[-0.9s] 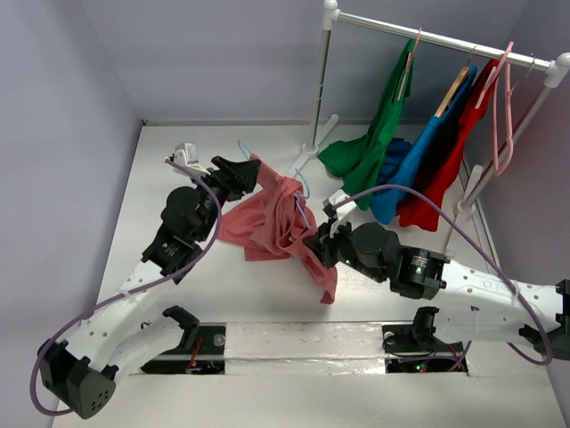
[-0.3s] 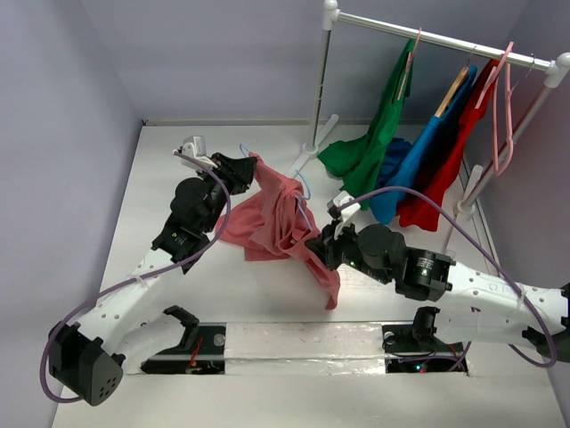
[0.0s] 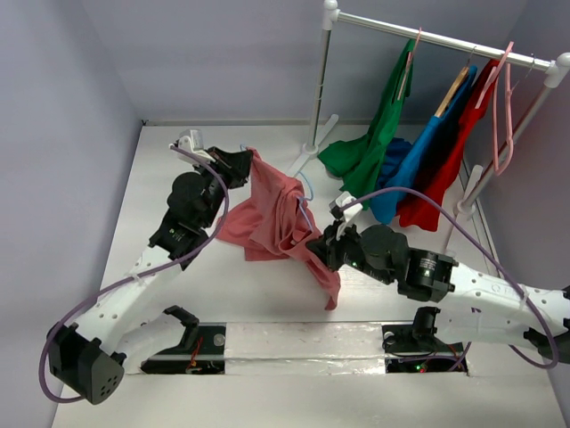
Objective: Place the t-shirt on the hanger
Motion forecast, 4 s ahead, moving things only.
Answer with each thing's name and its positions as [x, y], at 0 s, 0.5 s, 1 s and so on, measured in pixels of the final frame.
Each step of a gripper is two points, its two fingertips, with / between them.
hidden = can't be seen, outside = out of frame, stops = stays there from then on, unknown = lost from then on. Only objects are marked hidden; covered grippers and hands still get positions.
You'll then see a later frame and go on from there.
pink t-shirt: [277, 225] [290, 224] [304, 223] [309, 220] [316, 202] [342, 165] [341, 159] [341, 154] [340, 150]
light blue hanger: [288, 193] [313, 189] [338, 185] [328, 171] [344, 137] [370, 90] [370, 83] [369, 77] [369, 74]
robot's left gripper: [248, 150]/[249, 150] [205, 125]/[207, 124] [189, 123]/[190, 123] [177, 139]/[201, 131] [177, 162]/[209, 170] [199, 191]/[230, 208] [208, 204]/[238, 221] [217, 208]/[246, 224] [217, 206]/[246, 221]
robot's right gripper: [306, 242]/[306, 242] [324, 258]/[324, 258] [358, 232]/[358, 232] [345, 204]/[345, 204] [351, 169]/[351, 169] [368, 116]/[368, 116] [361, 95]/[361, 95] [373, 75]/[373, 75] [370, 99]/[370, 99]

